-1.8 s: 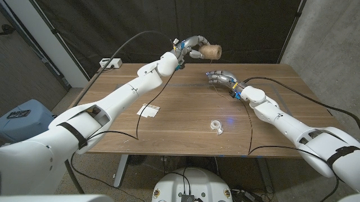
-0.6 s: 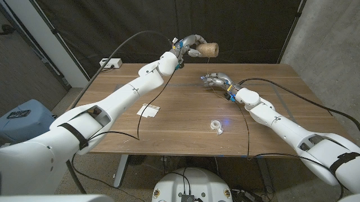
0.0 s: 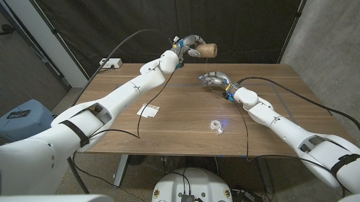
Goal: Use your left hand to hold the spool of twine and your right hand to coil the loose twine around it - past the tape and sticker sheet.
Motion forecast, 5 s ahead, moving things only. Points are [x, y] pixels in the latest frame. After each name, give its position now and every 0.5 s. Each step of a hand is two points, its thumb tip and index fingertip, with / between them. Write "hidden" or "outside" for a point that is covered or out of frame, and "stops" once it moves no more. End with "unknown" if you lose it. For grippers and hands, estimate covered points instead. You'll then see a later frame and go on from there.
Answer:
right robot hand: [202, 80]/[200, 77] [201, 80]/[199, 78] [200, 79]/[198, 78] [199, 79]/[196, 78] [198, 78]/[195, 76] [197, 76]/[195, 75] [196, 76]/[194, 75] [195, 76]/[193, 76] [194, 75]/[192, 75] [193, 73]/[191, 73] [193, 69]/[191, 69]

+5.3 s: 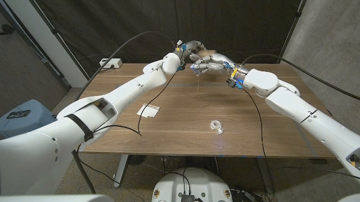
spool of brown twine: [206, 57] [207, 58] [208, 59] [209, 60] [210, 62] [211, 62] [211, 64] [212, 65] [214, 67] [215, 70] [218, 72]
left robot hand: [200, 59]/[205, 50] [200, 61]/[206, 52] [201, 62]/[206, 53] [201, 63]/[207, 54] [202, 64]/[209, 55] [204, 65]/[210, 56] [204, 66]/[211, 58] [205, 68]/[212, 59] [207, 71]/[214, 62] [209, 72]/[215, 64] [210, 74]/[217, 66]
right robot hand: [193, 67]/[191, 67] [193, 63]/[191, 63] [192, 59]/[191, 59] [192, 55]/[190, 55] [191, 52]/[190, 52] [192, 48]/[190, 48] [191, 43]/[190, 43] [191, 39]/[188, 39] [191, 35]/[189, 34] [194, 29]/[192, 29] [198, 24]/[196, 24]

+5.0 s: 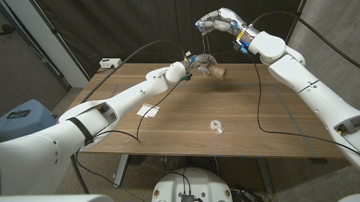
spool of brown twine: [218, 72] [218, 72] [218, 72] [217, 72] [215, 73] [213, 74] [212, 75] [213, 75] [212, 74] [211, 73] [210, 72]
left robot hand: [210, 74]/[217, 66] [210, 74]/[217, 66] [209, 74]/[217, 66] [208, 74]/[217, 66] [206, 75]/[214, 66] [204, 77]/[211, 67] [204, 77]/[211, 67] [204, 77]/[212, 67] [203, 77]/[212, 67] [202, 75]/[210, 66] [201, 74]/[209, 65]
right robot hand: [198, 24]/[196, 24] [201, 22]/[199, 22] [204, 23]/[202, 23] [208, 23]/[206, 23] [214, 20]/[212, 20] [220, 19]/[218, 19] [224, 21]/[222, 21] [226, 24]/[224, 24] [227, 27]/[225, 27] [231, 30]/[229, 29] [235, 32]/[232, 32]

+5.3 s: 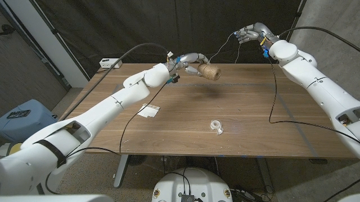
spool of brown twine: [209, 72] [209, 69] [207, 65] [205, 59] [205, 53] [205, 50] [205, 48] [205, 47] [204, 46] stops
left robot hand: [200, 73]/[208, 64] [199, 70]/[208, 61] [197, 67]/[207, 57] [196, 62]/[205, 52] [195, 58]/[203, 46] [196, 55]/[203, 42] [197, 54]/[204, 40] [197, 53]/[203, 39] [196, 52]/[202, 38] stops
right robot hand: [237, 34]/[235, 33] [236, 37]/[234, 36] [236, 41]/[234, 40] [236, 47]/[233, 46] [234, 52]/[231, 51] [231, 55]/[229, 54] [229, 58]/[227, 57] [226, 60]/[224, 59] [223, 63]/[221, 62] [221, 64]/[218, 64] [218, 65]/[216, 65]

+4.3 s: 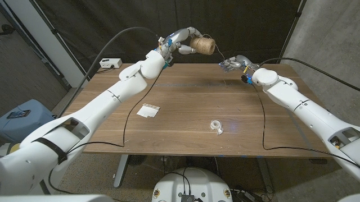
spool of brown twine: [202, 45] [202, 44] [202, 43] [201, 42] [200, 42] [199, 42] [195, 44] [192, 45] stops
left robot hand: [195, 50]/[201, 38] [195, 50]/[201, 37] [195, 49]/[200, 36] [195, 48]/[200, 35] [194, 48]/[199, 34] [193, 49]/[197, 35] [189, 50]/[194, 36] [185, 51]/[190, 37] [184, 52]/[189, 38] stops
right robot hand: [222, 64]/[219, 64] [219, 65]/[217, 64] [216, 66]/[213, 65] [211, 67]/[209, 66] [207, 68]/[205, 68] [203, 69]/[200, 68] [198, 71]/[195, 71] [192, 74]/[190, 74] [189, 76]/[187, 76] [187, 78]/[185, 77] [186, 77]/[183, 76]

